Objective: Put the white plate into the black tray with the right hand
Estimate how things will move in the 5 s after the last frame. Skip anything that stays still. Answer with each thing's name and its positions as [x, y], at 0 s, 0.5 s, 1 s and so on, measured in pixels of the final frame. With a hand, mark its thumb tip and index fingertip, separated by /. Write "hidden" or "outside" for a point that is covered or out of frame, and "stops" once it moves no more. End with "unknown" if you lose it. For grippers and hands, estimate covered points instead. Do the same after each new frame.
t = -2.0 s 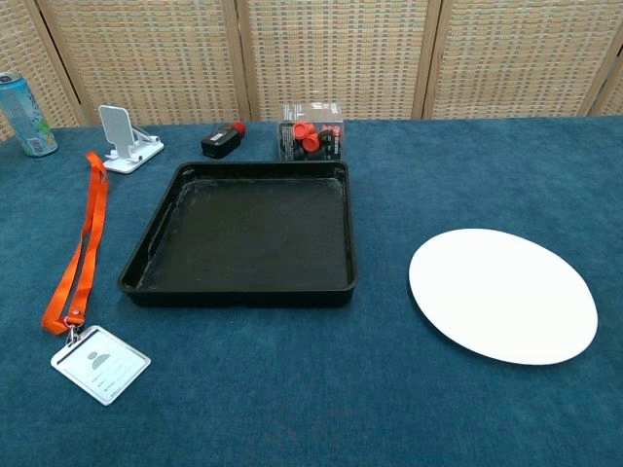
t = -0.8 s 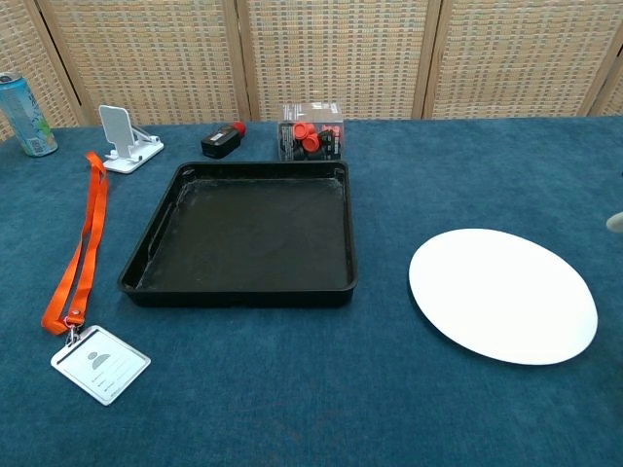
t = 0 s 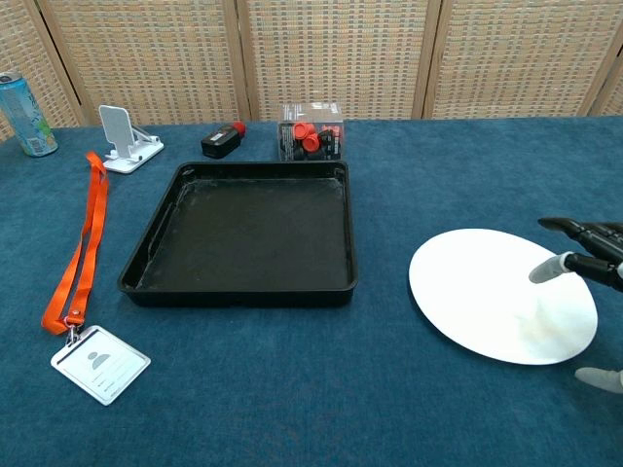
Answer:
white plate: [503, 296] [503, 296] [503, 296] [503, 296] [499, 285] [497, 282] [497, 278] [501, 272] [504, 261] [506, 249] [520, 204]
five-fingered robot hand: [577, 373]/[531, 278] [565, 375]/[516, 252] [549, 375]/[503, 259] [540, 370]/[499, 264] [523, 340]/[492, 276] [515, 330]/[511, 304] [516, 321]/[520, 308] [516, 309]/[526, 302] [518, 292]/[531, 285] [520, 275]/[536, 266] [525, 220]/[546, 208]

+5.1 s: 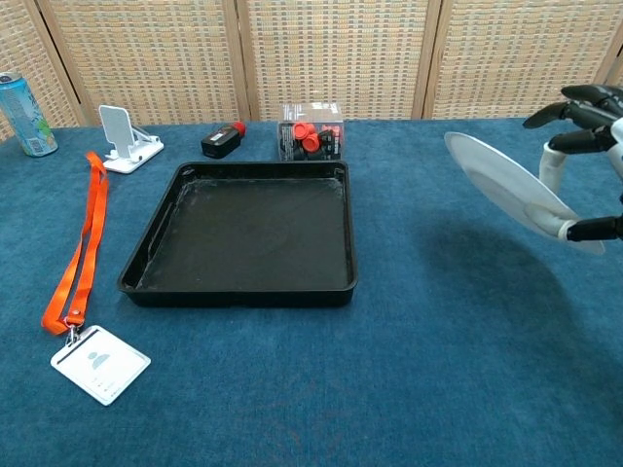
white plate: [524, 194] [486, 160] [389, 134] [329, 133] [269, 157] [254, 184] [258, 202] [264, 209] [268, 228] [272, 223] [274, 217]
five-fingered robot hand: [527, 207]/[548, 195] [489, 176]/[508, 161] [396, 152]/[411, 136] [323, 148]/[336, 133] [257, 169]/[267, 153] [245, 195]/[241, 163] [259, 212]/[226, 134] [274, 220]/[222, 107] [286, 248]/[216, 137] [297, 247]/[240, 144] [302, 242]/[253, 142]

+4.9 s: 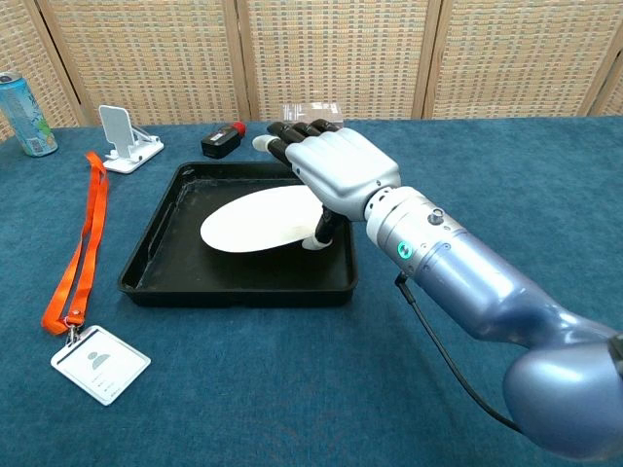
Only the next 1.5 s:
five-fingered robot hand: [303, 243]/[254, 143] [297, 238]/[247, 140] [319, 250]/[258, 153] [473, 246]/[413, 128]

